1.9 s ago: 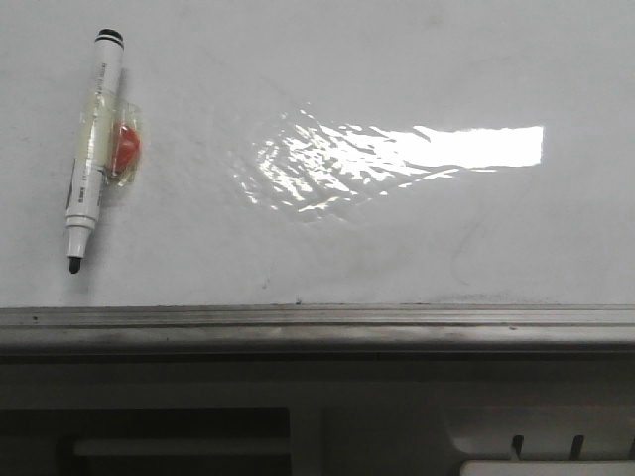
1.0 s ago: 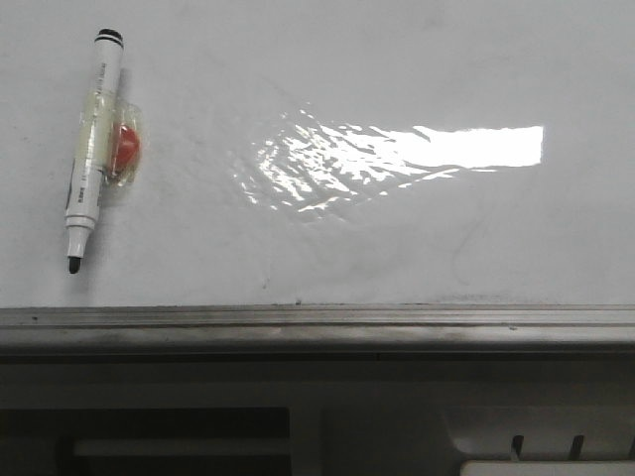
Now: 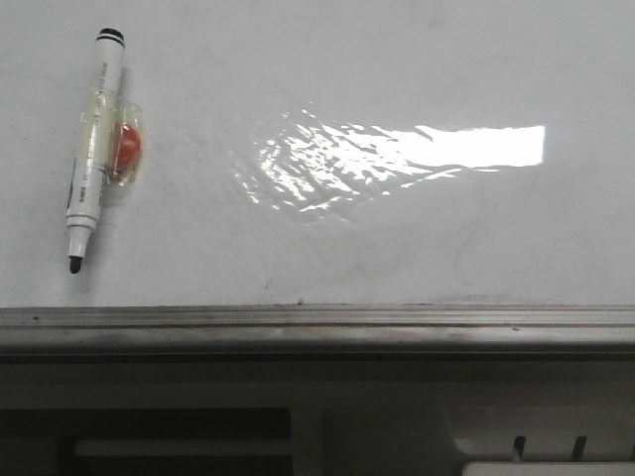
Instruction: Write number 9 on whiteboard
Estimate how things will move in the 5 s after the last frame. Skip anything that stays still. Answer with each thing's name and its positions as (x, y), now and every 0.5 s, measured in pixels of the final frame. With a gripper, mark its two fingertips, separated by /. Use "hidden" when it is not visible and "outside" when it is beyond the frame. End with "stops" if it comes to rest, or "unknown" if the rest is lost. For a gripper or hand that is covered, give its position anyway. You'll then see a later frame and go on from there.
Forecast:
white marker with taped red magnet: (93, 149) (93, 149) (93, 149) (93, 149) (93, 149) (93, 149) (93, 149) (93, 149) (93, 149) (100, 146) (127, 139)
left gripper: outside outside outside outside (5, 118)/(0, 124) (51, 153)/(27, 157) (98, 197)/(57, 190) (110, 208)/(65, 198) (112, 218)/(69, 208) (114, 207)/(76, 199) (125, 206)/(92, 193)

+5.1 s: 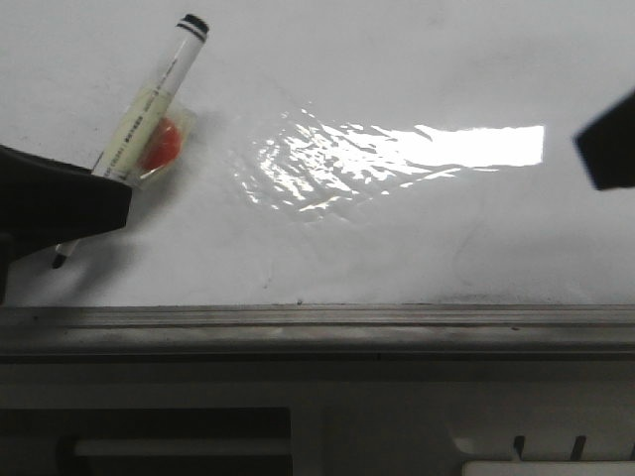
white marker with taped red magnet: (133, 138) (179, 151) (191, 158) (204, 146) (248, 78) (306, 4) (276, 35) (325, 109) (277, 118) (222, 124) (178, 129)
left gripper: (127, 206)/(95, 192) (156, 232)/(130, 192) (163, 241)/(141, 195) (147, 213)/(127, 163) (74, 85)/(36, 38) outside outside outside outside outside (185, 141)/(154, 110)
right gripper: (587, 164)/(633, 169) (273, 100)/(377, 111) (211, 105)/(292, 113) (220, 85)/(270, 96) (253, 35)/(302, 50) outside outside (343, 40)/(383, 56) (287, 36)/(337, 56) (228, 33)/(287, 57) (180, 29)/(248, 58)

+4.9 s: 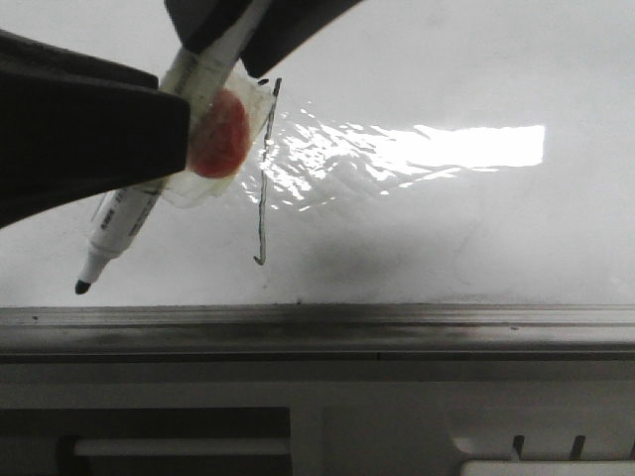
white marker with taped red magnet: (179, 129) (176, 131) (173, 133) (128, 140) (83, 155) (83, 172) (88, 172) stops
left gripper: (186, 135)/(155, 105) (183, 165)/(149, 132) (180, 194)/(143, 158) (142, 188)/(103, 167) (105, 182)/(55, 163) (105, 195)/(36, 145) (114, 187)/(36, 137) (88, 112)/(34, 126) outside outside outside
right gripper: (181, 30)/(248, 58) (178, 28)/(246, 58) (176, 26)/(244, 58) (170, 13)/(257, 53) (164, 0)/(271, 48) (164, 0)/(271, 46) (168, 0)/(272, 48) (182, 0)/(265, 30) (287, 0)/(367, 5) outside outside

